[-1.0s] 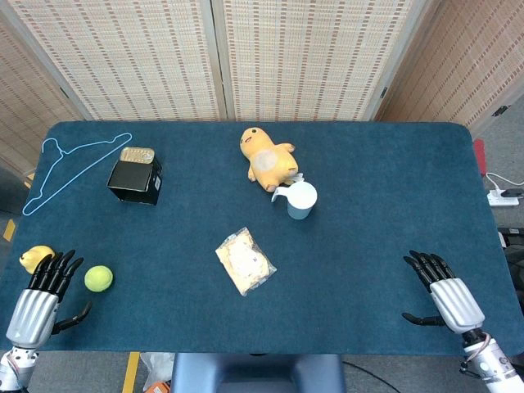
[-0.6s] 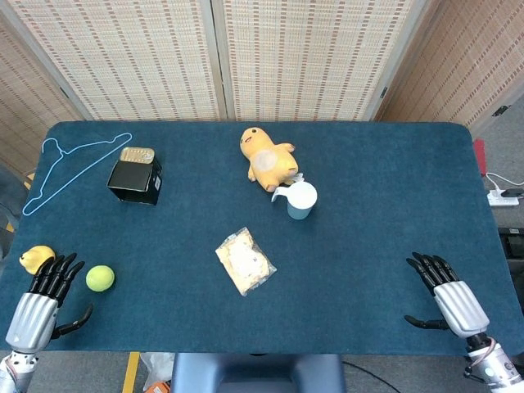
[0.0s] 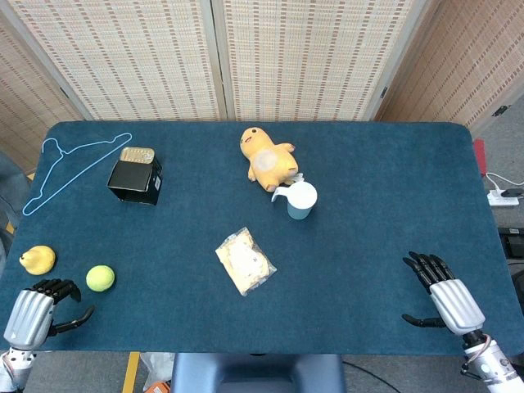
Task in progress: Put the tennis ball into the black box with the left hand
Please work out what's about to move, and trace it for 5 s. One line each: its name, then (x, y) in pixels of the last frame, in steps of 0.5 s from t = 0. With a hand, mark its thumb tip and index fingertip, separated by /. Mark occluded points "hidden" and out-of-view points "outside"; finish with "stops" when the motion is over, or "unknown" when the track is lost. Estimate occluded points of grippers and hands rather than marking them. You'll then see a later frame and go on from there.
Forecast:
yellow-green tennis ball: (99, 278) (99, 278) (99, 278) (99, 278) (99, 278) (99, 278) (100, 274) (103, 263) (110, 245) (116, 229) (120, 222)
left hand: (93, 306)/(79, 300) (83, 300)/(77, 305) (95, 301)/(88, 306) (104, 304)/(97, 308) (115, 310)/(106, 314) (110, 304)/(102, 307) (109, 293)/(102, 297) (113, 281)/(105, 284) (118, 263)/(110, 267) (125, 251)/(117, 254) (134, 239)/(127, 242)

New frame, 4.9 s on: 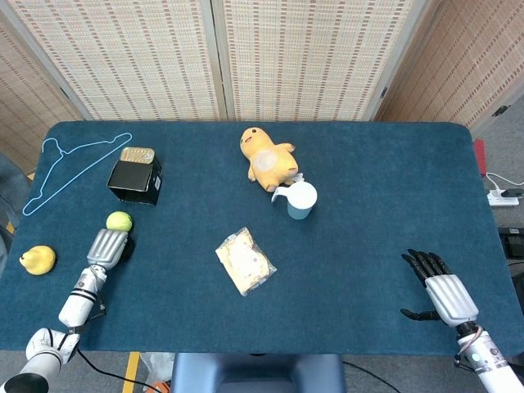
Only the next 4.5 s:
yellow-green tennis ball: (120, 223) (123, 215) (129, 199) (136, 188) (136, 188) (137, 189) stops
left hand: (133, 241)/(125, 244) (138, 231)/(131, 235) (141, 224)/(134, 222) (139, 219)/(135, 196) (141, 221)/(138, 197) (138, 221)/(138, 197) (138, 221)/(137, 197) (142, 235)/(142, 197) (135, 245)/(135, 204) (126, 258)/(125, 215)

